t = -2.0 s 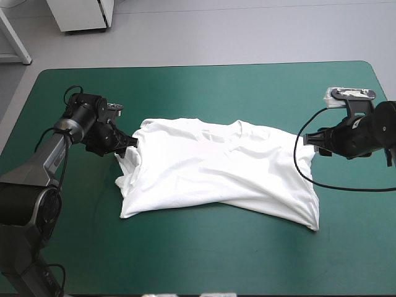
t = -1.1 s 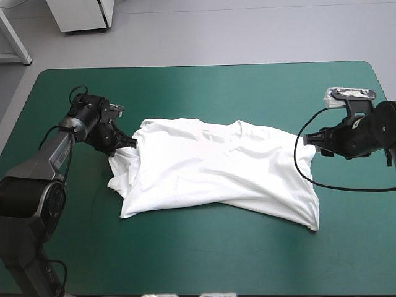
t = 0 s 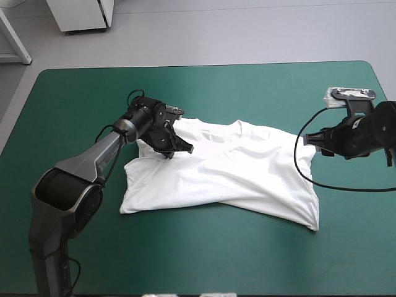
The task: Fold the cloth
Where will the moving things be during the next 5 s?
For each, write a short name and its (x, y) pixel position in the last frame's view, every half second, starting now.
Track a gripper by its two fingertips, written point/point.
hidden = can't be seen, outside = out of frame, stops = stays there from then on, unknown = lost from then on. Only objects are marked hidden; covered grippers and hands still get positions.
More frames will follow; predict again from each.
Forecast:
white T-shirt: (223, 168) (223, 168) (223, 168) (223, 168) (223, 168) (223, 168) (223, 168) (223, 168) (224, 168) (225, 165) (228, 151)
left gripper: (170, 158)/(171, 157) (179, 155)/(180, 147) (161, 168)/(163, 158) (142, 181)/(146, 170) (137, 191)/(140, 183) (135, 202)/(138, 196) (133, 212)/(136, 209) (133, 212)/(136, 209) (133, 212)/(136, 209) (135, 199)/(138, 197) (144, 154)/(146, 152)
right gripper: (323, 155)/(322, 131) (323, 155)/(322, 131) (323, 155)/(322, 131) (323, 155)/(322, 131) (322, 157)/(321, 133) (321, 159)/(320, 136) (319, 163)/(319, 140) (307, 206)/(308, 188) (306, 220)/(307, 207) (310, 211)/(310, 207) (311, 162)/(310, 159)

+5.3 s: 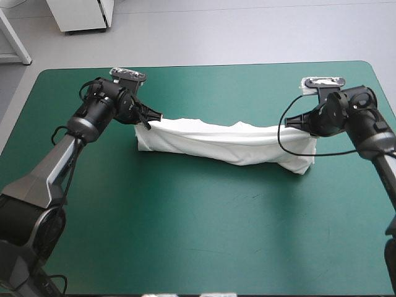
white T-shirt: (229, 143) (228, 141) (228, 139) (228, 137) (227, 136) (227, 136) (227, 136) (224, 135) (221, 135) (218, 135) (216, 133)
left gripper: (149, 129)/(150, 127) (154, 128)/(156, 125) (159, 126)/(161, 124) (156, 121)/(160, 116) (165, 124)/(172, 117) (187, 134)/(195, 126) (210, 144)/(218, 134) (215, 147)/(223, 138) (216, 148)/(222, 140) stops
right gripper: (311, 135)/(311, 132) (308, 131)/(307, 128) (305, 126)/(304, 123) (297, 118)/(298, 112) (296, 115)/(298, 105) (303, 118)/(304, 104) (309, 121)/(309, 104) (301, 130)/(300, 113) (288, 141)/(288, 123) (278, 150)/(278, 134) (278, 143)/(277, 135)

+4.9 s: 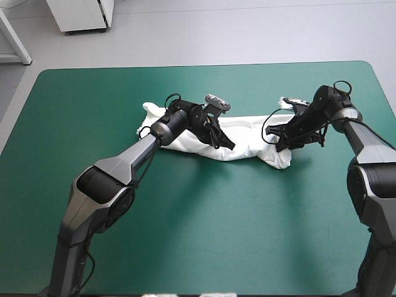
white T-shirt: (216, 135) (215, 127) (211, 123) (206, 123) (196, 125) (185, 127) (181, 128) (181, 128) (181, 128) (185, 129) (203, 130)
left gripper: (217, 149)/(222, 142) (217, 149)/(222, 142) (210, 149)/(217, 141) (186, 158)/(196, 148) (151, 184)/(164, 168) (116, 210)/(133, 188) (103, 219)/(121, 195) (104, 218)/(123, 193) (106, 217)/(125, 191) stops
right gripper: (277, 151)/(277, 143) (273, 122)/(272, 116) (262, 109)/(261, 103) (246, 111)/(245, 106) (211, 119)/(210, 114) (176, 126)/(175, 121) (162, 127)/(160, 118) (173, 124)/(171, 111) (207, 141)/(204, 128) (212, 144)/(213, 133) (234, 145)/(234, 138)

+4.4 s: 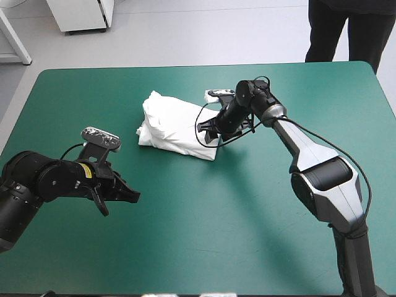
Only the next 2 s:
white T-shirt: (181, 128) (198, 130) (216, 131) (266, 136) (315, 141)
right gripper: (207, 144)/(207, 131) (228, 145)/(228, 137) (251, 146)/(251, 142) (301, 153)/(301, 148) (352, 159)/(352, 155)

